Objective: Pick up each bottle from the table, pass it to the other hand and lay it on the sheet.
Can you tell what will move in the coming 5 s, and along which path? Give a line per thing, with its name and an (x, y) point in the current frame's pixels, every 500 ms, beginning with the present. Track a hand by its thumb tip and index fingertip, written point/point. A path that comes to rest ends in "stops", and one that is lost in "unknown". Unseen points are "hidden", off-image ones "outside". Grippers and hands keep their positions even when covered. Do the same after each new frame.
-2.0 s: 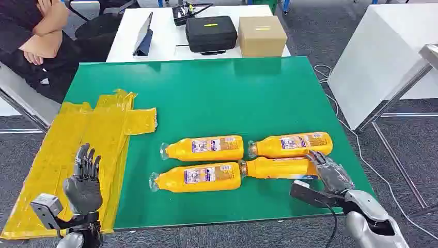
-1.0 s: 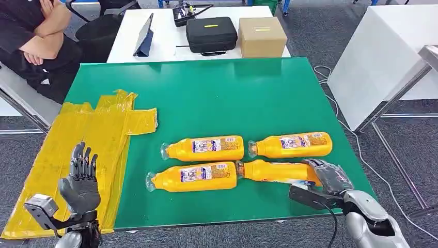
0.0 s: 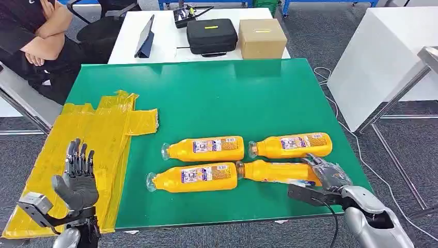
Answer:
orange detergent bottle: (281, 171) (282, 173) (287, 180) (303, 154) (249, 99) (194, 76) (144, 97) (109, 139) (108, 142) (113, 141) (114, 137)
left robot hand: (55, 179)/(71, 142) (51, 181)/(66, 144) (40, 190)/(58, 153) (32, 196)/(50, 157) (83, 170)/(84, 134) (128, 154)/(109, 120) (140, 143)/(114, 110) (127, 147)/(100, 113) (127, 149)/(99, 116) (131, 147)/(107, 121) (134, 143)/(112, 120)
right robot hand: (307, 184)/(302, 158) (308, 184)/(302, 160) (319, 190)/(309, 169) (340, 172)/(328, 142) (279, 126)/(277, 96) (219, 114)/(224, 82) (179, 127)/(181, 99) (145, 166)/(145, 138) (142, 169)/(144, 141) (147, 168)/(147, 138) (148, 167)/(150, 133)

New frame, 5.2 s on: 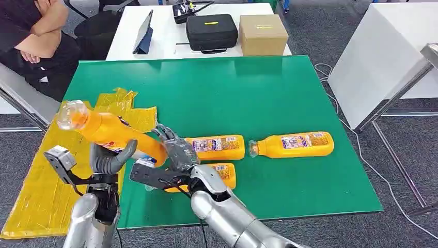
orange detergent bottle: (114, 134) (103, 130) (100, 145) (108, 166) (106, 167) (103, 171) (104, 181) (105, 178) (83, 128) (96, 47) (97, 46)
left robot hand: (134, 142)/(113, 118) (124, 145)/(85, 125) (116, 158)/(108, 129) (125, 178)/(114, 143) (105, 171)/(85, 144) (75, 165)/(49, 145) (28, 166)/(5, 145) (19, 167)/(2, 146) (16, 169)/(1, 148) (15, 171)/(1, 151) (5, 170)/(10, 149)
right robot hand: (147, 166)/(152, 130) (201, 147)/(216, 103) (222, 146)/(223, 104) (218, 156)/(214, 113) (208, 165)/(208, 123) (197, 176)/(201, 137) (191, 191)/(196, 158) (199, 195)/(195, 164) (202, 195)/(195, 164) stops
human hand on the left: (49, 2)/(40, 1) (48, 2)/(38, 1) (48, 2)/(38, 1) (48, 2)/(38, 1) (51, 5)/(41, 1) (54, 12)/(44, 5) (69, 79)/(67, 74) (93, 172)/(96, 186) (75, 127)/(72, 141) (86, 52)/(98, 66) (94, 49)/(111, 55)
human hand on the right: (22, 53)/(26, 60) (23, 55)/(27, 62) (23, 54)/(27, 62) (23, 54)/(27, 62) (25, 60)/(30, 66) (33, 54)/(33, 62) (60, 26)/(53, 39) (82, 29)/(82, 40) (72, 30)/(69, 41) (68, 27)/(66, 39) (74, 33)/(72, 41)

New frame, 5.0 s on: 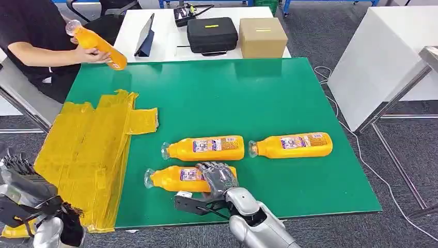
orange detergent bottle: (97, 46) (108, 45) (120, 42) (124, 42) stops
orange detergent bottle: (192, 179) (170, 147) (144, 119) (113, 126) (104, 139) (107, 146) (110, 152) (113, 154) (112, 156) (112, 156) (96, 153)
left robot hand: (5, 170)/(10, 149) (44, 171)/(50, 145) (93, 156)/(83, 128) (110, 143)/(88, 127) (107, 143)/(85, 116) (115, 147)/(96, 121) (121, 150)/(105, 125) (124, 152)/(110, 128) (124, 155)/(110, 128) (124, 155)/(110, 127) (111, 154)/(97, 126)
right robot hand: (204, 194)/(196, 165) (193, 170)/(186, 135) (170, 143)/(164, 108) (140, 153)/(138, 118) (133, 166)/(128, 128) (136, 171)/(129, 135) (139, 176)/(131, 139) (140, 178)/(134, 141) (138, 188)/(140, 141) (129, 185)/(142, 141) (166, 176)/(182, 135)
human hand on the left: (94, 49)/(111, 55) (103, 42)/(115, 48) (118, 50)/(130, 54) (92, 42)/(101, 42) (45, 11)/(34, 19) (59, 7)/(50, 8) (67, 4)/(59, 1) stops
human hand on the right: (74, 33)/(72, 41) (72, 33)/(68, 43) (75, 36)/(71, 46) (78, 40)/(85, 47) outside outside (35, 53)/(39, 59) stops

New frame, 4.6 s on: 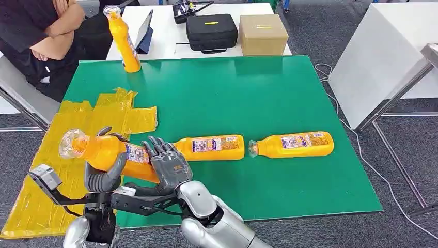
orange detergent bottle: (112, 156) (92, 152) (72, 148) (52, 145) (88, 151) (125, 158) (127, 163) (107, 166) (96, 167) stops
left robot hand: (124, 155)/(110, 127) (108, 154)/(94, 125) (92, 153)/(78, 123) (77, 152)/(62, 121) (111, 162)/(104, 129) (145, 171)/(145, 138) (154, 175)/(154, 137) (140, 171)/(131, 136) (125, 171)/(113, 140) (98, 153)/(79, 121) (67, 155)/(43, 114)
right robot hand: (127, 184)/(142, 141) (176, 174)/(192, 133) (225, 164)/(241, 125) (274, 153)/(290, 117) (266, 144)/(282, 110) (257, 135)/(273, 103) (255, 136)/(270, 103) (251, 134)/(261, 103) (244, 142)/(250, 113) (239, 153)/(246, 122) (226, 159)/(234, 127)
human hand on the left: (66, 3)/(57, 1) (66, 4)/(57, 1) (66, 4)/(58, 1) (66, 4)/(58, 1) (67, 4)/(59, 1) (68, 4)/(59, 1) (68, 5)/(59, 2) (67, 7)/(59, 2) (67, 6)/(58, 1) (74, 41)/(78, 42) (84, 94)/(82, 105)
human hand on the right: (34, 51)/(38, 58) (34, 51)/(38, 58) (34, 51)/(38, 58) (34, 51)/(38, 58) (34, 51)/(38, 58) (35, 51)/(39, 58) (35, 53)/(39, 60) (35, 57)/(39, 64) (36, 60)/(40, 66) (42, 52)/(42, 61) (64, 44)/(67, 54)

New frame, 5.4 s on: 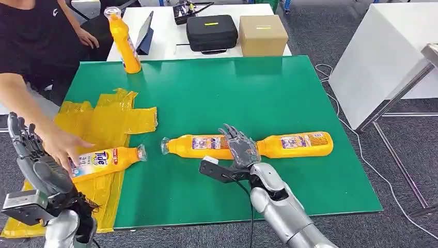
orange detergent bottle: (96, 164) (90, 150) (90, 96) (106, 64) (116, 59) stops
orange detergent bottle: (203, 147) (203, 147) (203, 147) (205, 147) (206, 147) (198, 137) (177, 121) (137, 120) (99, 136) (80, 151) (81, 155)
left robot hand: (40, 166)/(13, 114) (34, 165)/(10, 113) (25, 161)/(9, 111) (20, 159)/(8, 112) (19, 161)/(8, 114) (24, 169)/(23, 124) (40, 177)/(51, 136) (78, 167)/(65, 135) (98, 158)/(67, 131) (100, 153)/(68, 123) (101, 156)/(73, 128)
right robot hand: (212, 161)/(219, 129) (206, 162)/(212, 130) (210, 163)/(211, 132) (217, 161)/(214, 134) (219, 160)/(216, 135) (214, 153)/(211, 125) (199, 144)/(196, 110) (168, 145)/(164, 106) (139, 159)/(133, 119) (127, 172)/(117, 132) (128, 176)/(118, 136)
human hand on the left: (94, 145)/(77, 166) (88, 136)/(77, 154) (81, 87)/(80, 106) (96, 66)/(104, 82) (99, 60)/(106, 69) outside outside outside outside outside outside
human hand on the right: (90, 38)/(98, 47) (90, 38)/(98, 47) (89, 38)/(96, 46) (90, 38)/(97, 46) (91, 39)/(98, 47) (88, 40)/(95, 48) (83, 42)/(91, 50) stops

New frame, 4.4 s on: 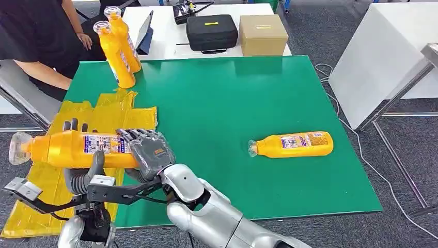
orange detergent bottle: (79, 150) (81, 154) (82, 158) (83, 162) (68, 155) (53, 148) (55, 150) (82, 164) (107, 180) (120, 185) (131, 179)
left robot hand: (100, 152)/(67, 123) (101, 155)/(72, 127) (101, 158)/(77, 131) (102, 161)/(81, 135) (92, 154)/(56, 140) (83, 146)/(31, 144) (85, 152)/(39, 147) (102, 176)/(96, 145) (123, 195)/(126, 159) (135, 201)/(141, 165) (155, 197)/(145, 161)
right robot hand: (127, 171)/(117, 131) (128, 175)/(118, 135) (129, 179)/(118, 140) (129, 184)/(119, 144) (151, 165)/(150, 124) (174, 147)/(182, 105) (187, 138)/(199, 96) (189, 144)/(195, 105) (188, 151)/(191, 112) (186, 153)/(188, 115) (187, 154)/(190, 117)
human hand on the left: outside outside outside outside outside outside outside outside outside (74, 73)/(78, 79) (64, 56)/(79, 62)

